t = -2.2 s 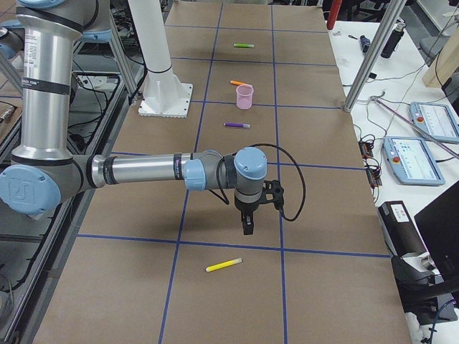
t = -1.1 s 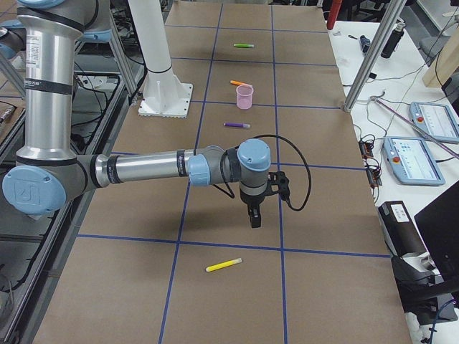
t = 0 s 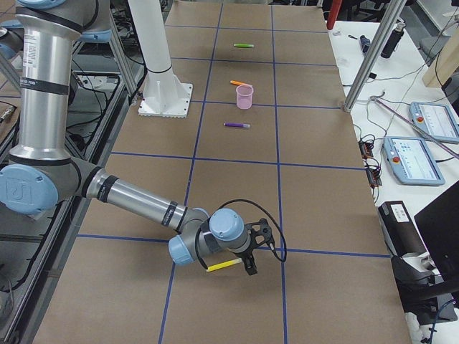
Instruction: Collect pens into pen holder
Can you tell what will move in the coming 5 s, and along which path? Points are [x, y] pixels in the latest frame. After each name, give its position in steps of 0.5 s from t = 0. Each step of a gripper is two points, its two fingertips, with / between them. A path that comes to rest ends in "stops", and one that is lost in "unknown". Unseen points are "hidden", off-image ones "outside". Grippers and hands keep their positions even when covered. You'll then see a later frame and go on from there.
yellow pen: [224, 265] [224, 265] [224, 265] [224, 265] [224, 265] [239, 245] [255, 223] [261, 180] [265, 131] [266, 98] [260, 92]
robot's right gripper: [247, 242]/[255, 266] [236, 250]/[242, 273] [232, 250]/[238, 270] [229, 256]/[234, 272] [229, 260]/[232, 272] [232, 261]/[233, 265] [257, 227]/[258, 231] [278, 169]/[278, 173] [279, 120]/[279, 124] [266, 86]/[266, 90] [260, 75]/[260, 78]

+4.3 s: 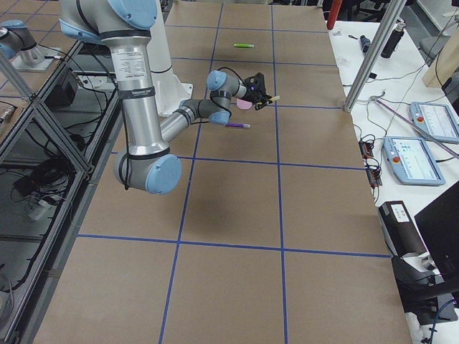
yellow pen: [268, 100] [262, 94] [257, 88] [252, 85] [249, 90] [246, 94] hidden hidden hidden hidden hidden
robot's left gripper: outside outside outside outside outside [273, 2]/[266, 8] [264, 22]/[261, 28] [255, 33]/[253, 39] [251, 41]/[248, 47] [249, 45]/[248, 49] [249, 47]/[248, 48]
robot's right gripper: [270, 97]/[270, 101] [262, 75]/[263, 78] [258, 78]/[258, 81] [257, 83]/[257, 86] [254, 76]/[255, 88] [267, 86]/[265, 100] [282, 99]/[282, 114] [289, 118]/[294, 134] stops

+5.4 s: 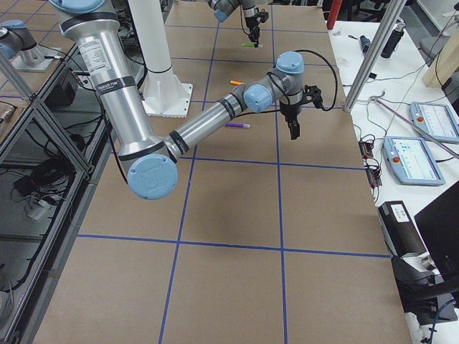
green pen: [252, 45] [253, 53] [255, 60] [255, 67] [252, 74] [250, 79] hidden hidden hidden hidden hidden
robot's left gripper: [258, 47]/[257, 48] [271, 54]/[269, 55] [266, 61]/[263, 62] [256, 67]/[254, 67] [255, 72]/[253, 73] [254, 76]/[251, 77] [253, 79]/[249, 80] [256, 76]/[244, 80] [260, 70]/[246, 76] [264, 56]/[251, 65] [267, 40]/[257, 49]
robot's right gripper: [288, 122]/[294, 139] [288, 122]/[294, 139] [288, 121]/[294, 138] [289, 120]/[294, 137] [289, 120]/[295, 137] [289, 121]/[294, 138] [289, 121]/[294, 138] [289, 121]/[294, 138] [289, 118]/[294, 135] [286, 112]/[288, 129] [274, 106]/[274, 122]

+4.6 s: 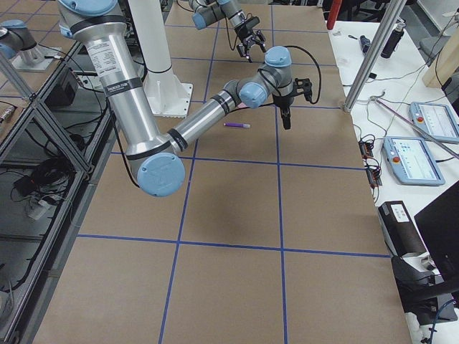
purple pen: [237, 125] [237, 125] [237, 125] [237, 125] [237, 125] [237, 125] [243, 119] [249, 111] [256, 104] [255, 96] [253, 89]
robot's left gripper: [264, 53]/[252, 62] [268, 39]/[258, 47] [268, 35]/[259, 44] [268, 35]/[260, 44] [267, 35]/[260, 44] [266, 35]/[259, 43] [266, 35]/[259, 43] [266, 35]/[259, 43] [266, 36]/[259, 45] [267, 41]/[261, 50] [270, 45]/[263, 53]
robot's right gripper: [285, 112]/[287, 128] [271, 106]/[271, 121] [255, 110]/[255, 124] [249, 117]/[249, 129] [246, 121]/[245, 130] [244, 124]/[243, 131] [242, 124]/[241, 130] [243, 121]/[243, 124] [260, 104]/[260, 106] [264, 84]/[263, 87] [256, 78]/[256, 81]

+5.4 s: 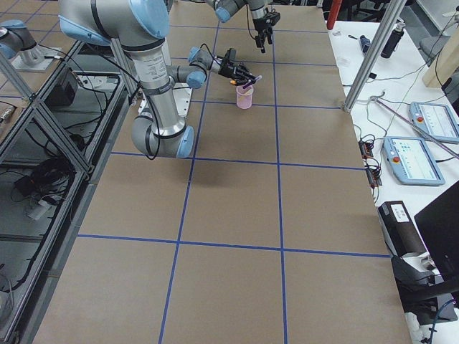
purple pen: [252, 82] [248, 90] [245, 97] hidden hidden hidden hidden hidden hidden hidden hidden
robot's left gripper: [270, 45]/[263, 54] [270, 45]/[263, 54] [264, 51]/[257, 59] [251, 65]/[244, 72] [246, 79]/[241, 87] [247, 85]/[244, 90] [249, 84]/[247, 88] [247, 85]/[245, 89] [246, 86]/[244, 90] [245, 86]/[244, 87] [253, 73]/[252, 74]
robot's right gripper: [256, 80]/[256, 83] [255, 76]/[254, 86] [264, 80]/[261, 93] [278, 93]/[275, 105] [286, 103]/[286, 117] stops

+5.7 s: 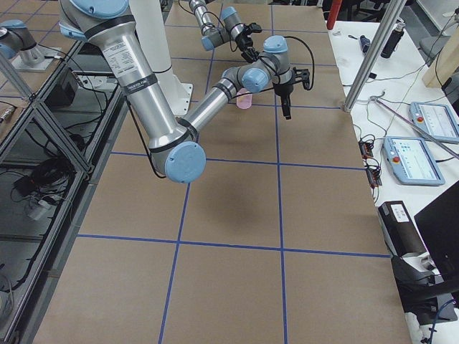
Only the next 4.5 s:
robot's left gripper: [259, 70]/[258, 70] [253, 75]/[251, 76] [253, 78]/[251, 78] [255, 81]/[252, 81] [258, 78]/[248, 81] [263, 76]/[253, 80] [274, 62]/[266, 67] [282, 32]/[275, 37] [282, 3]/[274, 9] outside
robot's right gripper: [288, 104]/[289, 119] [288, 104]/[289, 119] [288, 104]/[288, 119] [288, 104]/[288, 119] [288, 104]/[289, 119] [293, 110]/[295, 125] [291, 141]/[297, 158] [272, 187]/[281, 207] [241, 223]/[245, 247] [234, 234]/[236, 259]

